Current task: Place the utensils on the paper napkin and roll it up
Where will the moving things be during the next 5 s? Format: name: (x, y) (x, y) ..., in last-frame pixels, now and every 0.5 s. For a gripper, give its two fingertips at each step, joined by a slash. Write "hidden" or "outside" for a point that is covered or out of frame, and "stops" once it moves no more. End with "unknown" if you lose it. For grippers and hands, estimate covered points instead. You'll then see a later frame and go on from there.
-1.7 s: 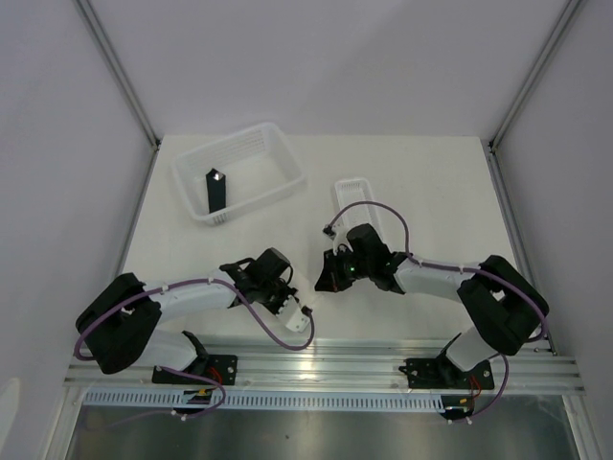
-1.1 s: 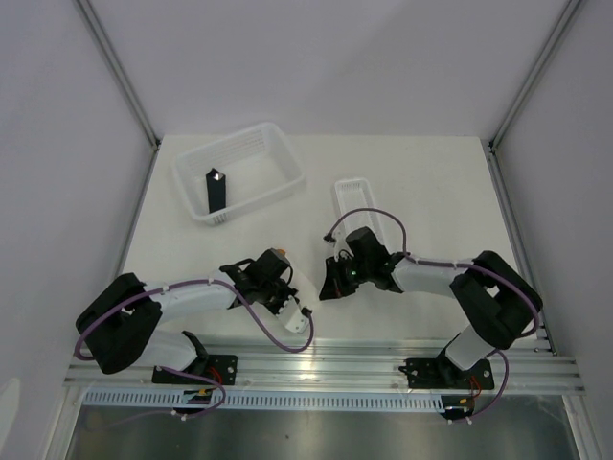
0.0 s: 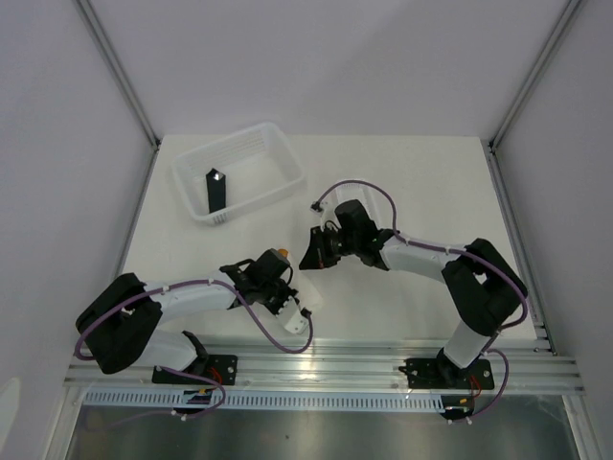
white paper napkin: (300, 281) (301, 281) (301, 282) (302, 282) (302, 281) (306, 278) stops
robot's left gripper: (286, 292)/(286, 292) (286, 291)/(286, 291) (285, 285)/(277, 296) (267, 305)/(256, 319) (269, 305)/(267, 307) (291, 273)/(291, 273) (298, 274)/(298, 274) (297, 276)/(297, 276) (298, 275)/(298, 275) (308, 263)/(308, 263) (312, 274)/(312, 274)
robot's right gripper: (300, 267)/(300, 267) (290, 287)/(290, 287) (289, 287)/(289, 287) (289, 285)/(289, 285) (290, 284)/(290, 284) (290, 282)/(290, 282) (296, 278)/(296, 278) (312, 262)/(313, 262) (313, 263)/(318, 262) (311, 270)/(313, 270) (311, 274)/(311, 274)

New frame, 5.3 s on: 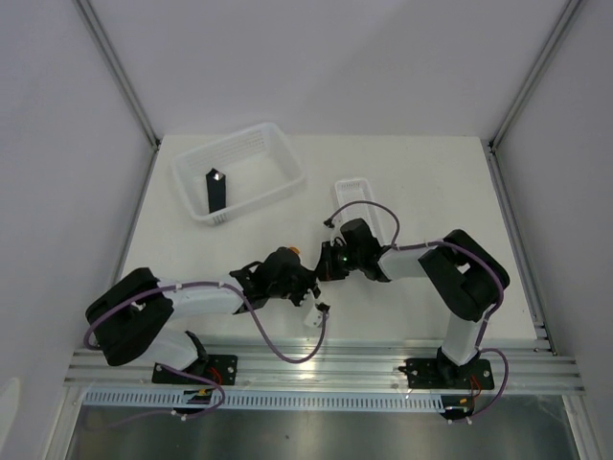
robot's left gripper: (317, 275)/(317, 275) (316, 282)/(316, 282) (316, 281)/(316, 281) (318, 276)/(318, 276) (318, 275)/(318, 275) (321, 271)/(319, 275) (316, 249)/(315, 252) (308, 260)/(307, 266) (300, 254)/(303, 258) stops
robot's right gripper: (311, 278)/(311, 278) (314, 279)/(315, 279) (321, 273)/(327, 272) (322, 286)/(328, 285) (318, 288)/(323, 287) (320, 288)/(320, 288) (321, 288)/(321, 288) (320, 285)/(320, 285) (322, 289)/(322, 289) stops

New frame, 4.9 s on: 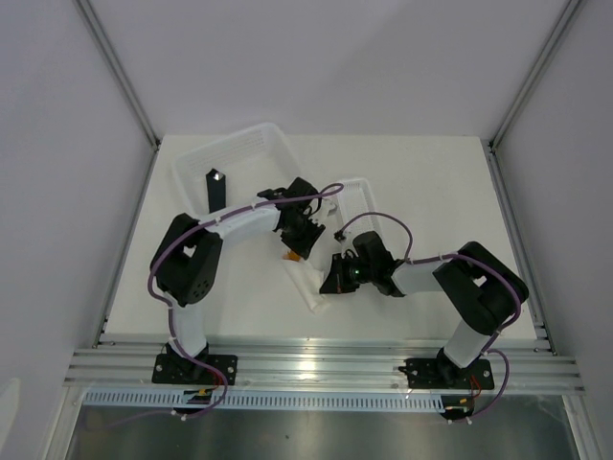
robot's left gripper: (301, 253)/(307, 258) (298, 255)/(304, 260) (303, 260)/(304, 261) (302, 259)/(302, 259) (300, 258)/(300, 258) (299, 255)/(299, 255) (291, 252)/(292, 255) (300, 248)/(301, 250) (305, 267)/(306, 269) stops
robot's right gripper: (320, 290)/(320, 290) (319, 291)/(319, 291) (319, 291)/(319, 291) (321, 288)/(321, 288) (326, 283)/(326, 283) (326, 280)/(326, 280) (321, 279)/(321, 279) (319, 279)/(319, 279) (320, 280)/(320, 280) (330, 283)/(334, 282) (322, 298)/(322, 298)

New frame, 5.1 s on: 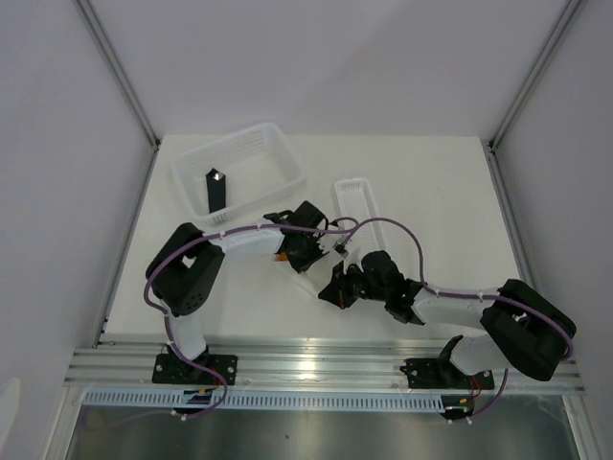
robot's right gripper: (319, 295)/(319, 295) (318, 288)/(318, 288) (331, 298)/(331, 298) (326, 290)/(326, 290) (330, 297)/(330, 297) (324, 280)/(324, 280) (325, 291)/(325, 291) (331, 293)/(331, 293) (319, 286)/(319, 286) (328, 293)/(328, 293) (323, 282)/(328, 279)

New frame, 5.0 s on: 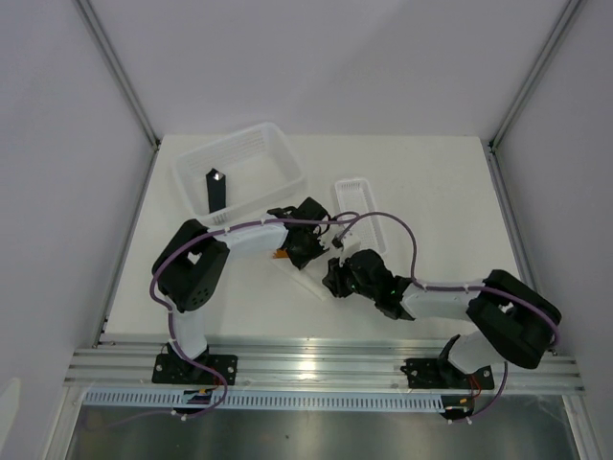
robot's left gripper: (304, 266)/(304, 266) (303, 264)/(303, 264) (303, 264)/(303, 264) (303, 263)/(303, 263) (303, 263)/(303, 263) (301, 262)/(301, 262) (300, 263)/(300, 263) (300, 262)/(300, 262) (298, 260)/(298, 260) (294, 257)/(297, 261) (285, 242)/(295, 253)
robot's right gripper: (323, 280)/(328, 277) (321, 281)/(326, 278) (313, 278)/(320, 274) (311, 277)/(321, 271) (310, 274)/(319, 268) (308, 275)/(317, 269) (315, 284)/(325, 278) (315, 279)/(326, 274) (314, 278)/(316, 277) stops

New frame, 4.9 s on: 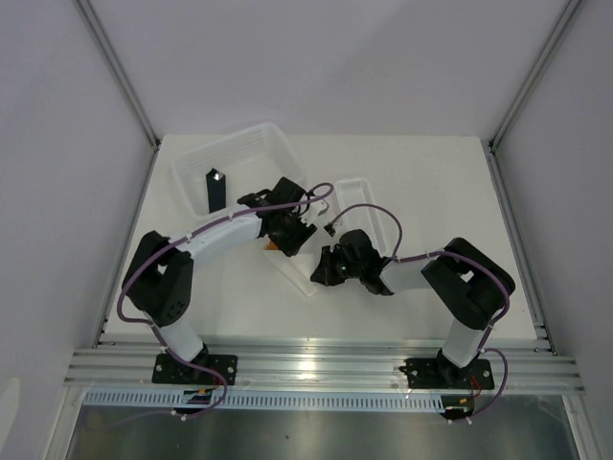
robot's left gripper: (286, 243)/(296, 253) (267, 264)/(279, 273) (270, 266)/(282, 272) (271, 264)/(281, 270) (285, 255)/(288, 257) stops
robot's right gripper: (312, 278)/(312, 278) (312, 278)/(312, 278) (306, 275)/(314, 273) (309, 262)/(314, 261) (310, 263)/(313, 262) (310, 263)/(314, 263) (325, 269)/(328, 268) (301, 277)/(301, 277) (293, 276)/(293, 276) (309, 283)/(309, 283) (292, 265)/(292, 265)

